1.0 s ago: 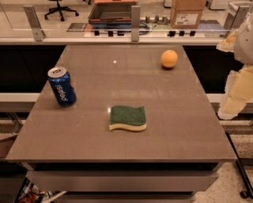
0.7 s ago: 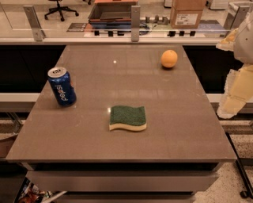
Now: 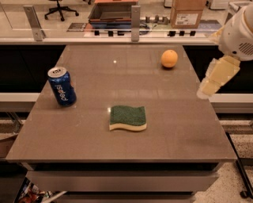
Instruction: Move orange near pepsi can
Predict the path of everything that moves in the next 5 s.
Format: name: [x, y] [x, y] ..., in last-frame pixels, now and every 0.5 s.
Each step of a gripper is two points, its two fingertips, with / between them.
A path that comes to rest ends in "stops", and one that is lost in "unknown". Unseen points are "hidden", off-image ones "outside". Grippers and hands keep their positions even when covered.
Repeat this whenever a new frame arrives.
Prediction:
robot gripper with yellow fingers: [201, 96]/[207, 36] [187, 85]/[203, 38] [178, 77]/[196, 39] [172, 71]/[190, 39] [168, 68]/[183, 40] [165, 65]/[177, 42] [164, 64]/[174, 46] [163, 63]/[170, 50] [162, 63]/[168, 52] [161, 62]/[166, 52] [159, 60]/[165, 50]

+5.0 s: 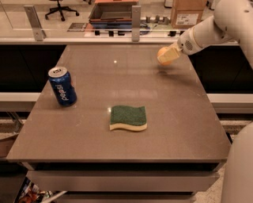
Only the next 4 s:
orange: [166, 56] [160, 52] [151, 54] [135, 64] [119, 74] [106, 79] [95, 85] [94, 87] [92, 89]
robot gripper with yellow fingers: [159, 60]/[165, 50] [154, 57]/[159, 46] [145, 60]/[150, 48] [129, 71]/[133, 57] [114, 82]/[117, 67] [102, 88]/[104, 72] [92, 94]/[93, 78] [90, 96]/[91, 79] [89, 98]/[90, 81]

